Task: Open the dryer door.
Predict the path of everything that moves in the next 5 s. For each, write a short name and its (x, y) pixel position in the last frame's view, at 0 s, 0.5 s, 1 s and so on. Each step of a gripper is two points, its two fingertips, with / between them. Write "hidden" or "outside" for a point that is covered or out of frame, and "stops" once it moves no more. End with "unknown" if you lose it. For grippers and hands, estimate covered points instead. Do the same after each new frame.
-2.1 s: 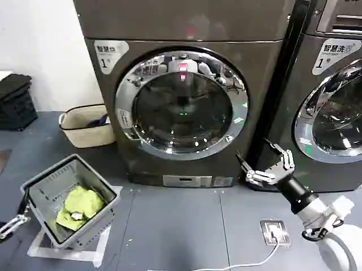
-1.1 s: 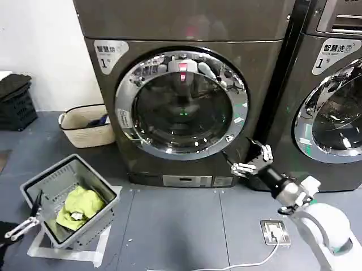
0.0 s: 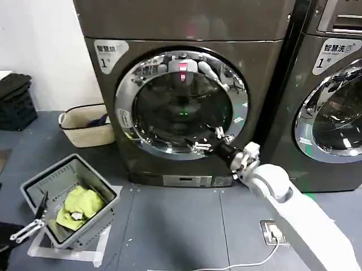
left gripper: (1, 183)/(48, 191) (1, 184)/(48, 193) (2, 185)/(48, 194) (3, 186)/(49, 194) (4, 185)/(51, 195) (5, 186)/(51, 195) (5, 186)/(51, 195) (5, 186)/(51, 195) (6, 186)/(52, 196) (9, 184)/(54, 194) (19, 169)/(62, 180)
right gripper: (183, 138)/(204, 124) (171, 137)/(191, 123) (159, 136)/(179, 122) (148, 135)/(167, 121) (137, 137)/(160, 120) (129, 138)/(152, 118) (124, 136)/(147, 117) (120, 133)/(141, 117) (117, 136)/(136, 118) (115, 141)/(133, 121) (115, 147)/(131, 126)

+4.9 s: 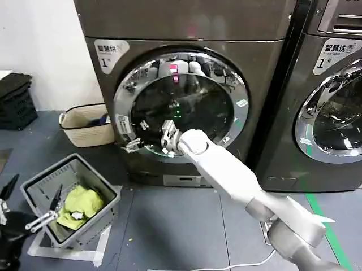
round chrome-rimmed dryer door: (181, 107) (180, 111) (181, 118) (181, 126) (186, 135) (195, 145) (206, 153) (209, 155) (209, 155) (224, 162) (253, 169)
left gripper: (18, 174)/(62, 184) (23, 150)/(63, 161) (45, 138)/(79, 152) (67, 126)/(95, 144) (95, 124)/(118, 145) (118, 131)/(137, 155) (138, 138)/(154, 166) (157, 142)/(173, 176) (176, 146)/(189, 182) (202, 148)/(208, 181) (225, 147)/(232, 181)
right gripper: (115, 145)/(131, 124) (117, 156)/(130, 133) (124, 176)/(134, 147) (132, 195)/(139, 161) (148, 214)/(151, 176) (171, 234)/(172, 190) (201, 224)/(208, 182) (221, 190)/(237, 160) outside outside outside

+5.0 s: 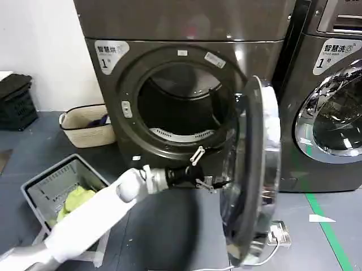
round chrome-rimmed dryer door: (253, 169) (285, 170) (307, 163) (311, 153) (312, 143) (313, 136) stops
left gripper: (225, 147)/(232, 181) (245, 147)/(252, 180) (265, 144)/(271, 176) (270, 142)/(277, 173) (272, 141)/(281, 172) (269, 140)/(280, 170) (248, 137)/(257, 169) (188, 133)/(201, 162) (126, 133)/(145, 152) (64, 134)/(89, 141) (59, 160)/(76, 154)

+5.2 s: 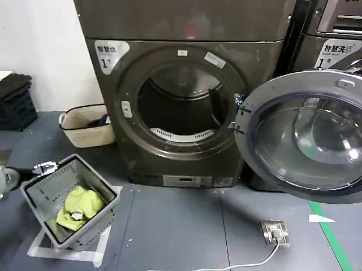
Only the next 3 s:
left gripper: (57, 171)/(71, 160) (40, 182)/(56, 166) (27, 191)/(44, 171) (26, 193)/(43, 173) (26, 196)/(43, 175) (26, 198)/(44, 177) (26, 199)/(44, 178)

